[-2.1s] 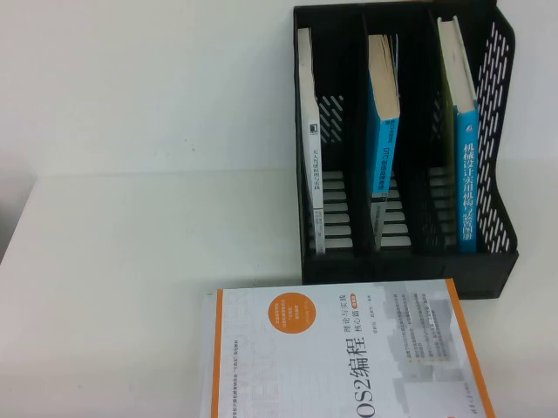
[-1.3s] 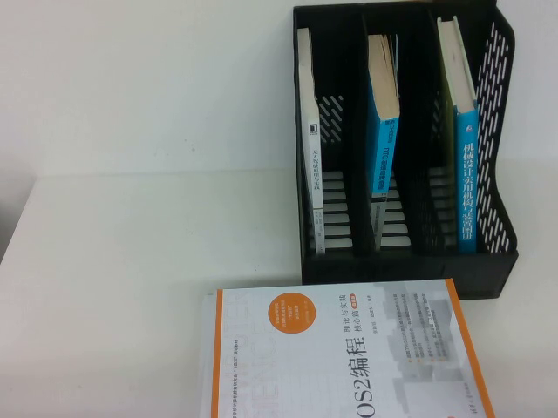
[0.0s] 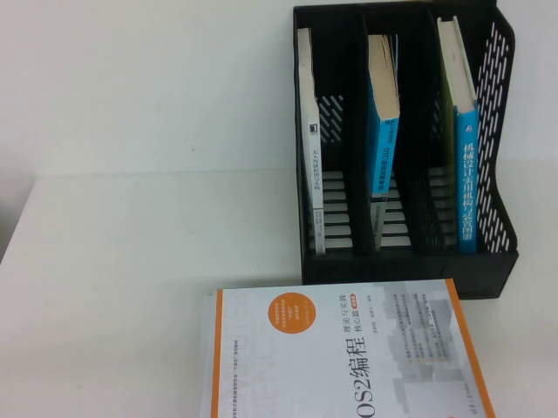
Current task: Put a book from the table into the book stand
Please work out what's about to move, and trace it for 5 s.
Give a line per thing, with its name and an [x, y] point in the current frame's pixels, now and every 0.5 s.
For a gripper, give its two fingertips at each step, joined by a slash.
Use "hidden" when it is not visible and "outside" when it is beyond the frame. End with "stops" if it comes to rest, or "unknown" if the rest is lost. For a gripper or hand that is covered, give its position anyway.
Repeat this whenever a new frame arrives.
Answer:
white and orange ROS2 book: [344, 364] [344, 364] [344, 364] [344, 364] [344, 364] [339, 365] [327, 364] [310, 363] [289, 364] [262, 368] [262, 368]
robot's left gripper: outside outside outside [114, 304]/[114, 304] [116, 275]/[116, 275] [98, 248]/[98, 248] [92, 247]/[92, 247] [128, 278]/[128, 278] [109, 256]/[109, 256] [92, 270]/[92, 270] [76, 296]/[95, 269]
robot's right gripper: outside outside outside outside [503, 363]/[504, 363] [483, 377]/[483, 377] [466, 381]/[466, 381] [441, 356]/[442, 356] [415, 362]/[416, 361] [396, 377]/[397, 377] [397, 378]/[397, 378]

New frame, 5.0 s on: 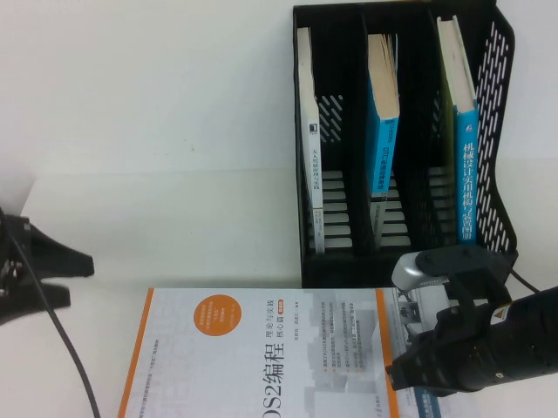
white and orange ROS2 book: [262, 368] [262, 368] [261, 369] [260, 369] [259, 369] [244, 363] [213, 328] [235, 264] [273, 190] [275, 92] [250, 86]
robot's left gripper: [76, 296]/[95, 269] [118, 347]/[138, 314] [136, 363]/[153, 331] [147, 369]/[160, 339] [193, 384]/[207, 360] [179, 366]/[183, 359] [151, 311]/[157, 304] [213, 222]/[221, 215] [230, 153]/[240, 146] [238, 17]/[248, 7] [208, 23]/[218, 15]
robot's right gripper: [397, 378]/[397, 378] [397, 376]/[397, 376] [396, 377]/[397, 377] [395, 376]/[395, 376] [389, 369]/[389, 369] [390, 367]/[391, 367] [417, 356]/[418, 356] [458, 311]/[459, 311] [474, 261]/[475, 260] [499, 218]/[500, 218] [499, 221]/[500, 221]

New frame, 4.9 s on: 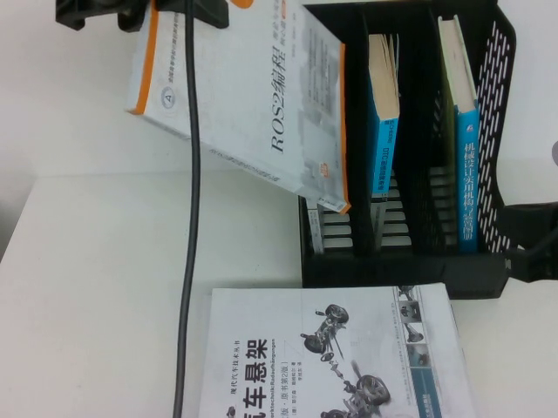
white and orange ROS2 book: [242, 75] [282, 129] [308, 150] [313, 136] [301, 125] [289, 124] [298, 133] [306, 116] [314, 128] [326, 129] [325, 129]
robot's left gripper: [206, 21]/[216, 13] [260, 74]/[272, 69] [299, 89]/[311, 86] [302, 67]/[312, 64] [285, 58]/[295, 58] [280, 57]/[291, 56] [296, 93]/[306, 93] [308, 59]/[318, 58] [322, 83]/[332, 83] [318, 42]/[354, 42] outside
robot's right gripper: [499, 221]/[500, 221] [499, 221]/[500, 221] [498, 224]/[499, 224] [496, 233]/[496, 233] [492, 252]/[493, 252] [492, 252]/[493, 252] [493, 248]/[493, 248] [492, 248]/[493, 248] [489, 254]/[490, 254] [488, 256]/[489, 256] [493, 248]/[494, 247]

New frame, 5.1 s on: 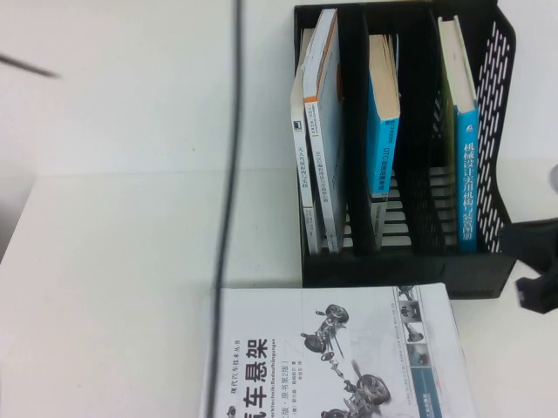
robot's left gripper: outside outside [183, 131]/[184, 131] [193, 152]/[194, 153] [203, 164]/[203, 164] [200, 112]/[201, 112] [138, 173]/[139, 173] [72, 296]/[72, 296] [12, 366]/[12, 366] outside outside
robot's right gripper: [501, 237]/[502, 237] outside outside outside outside stops

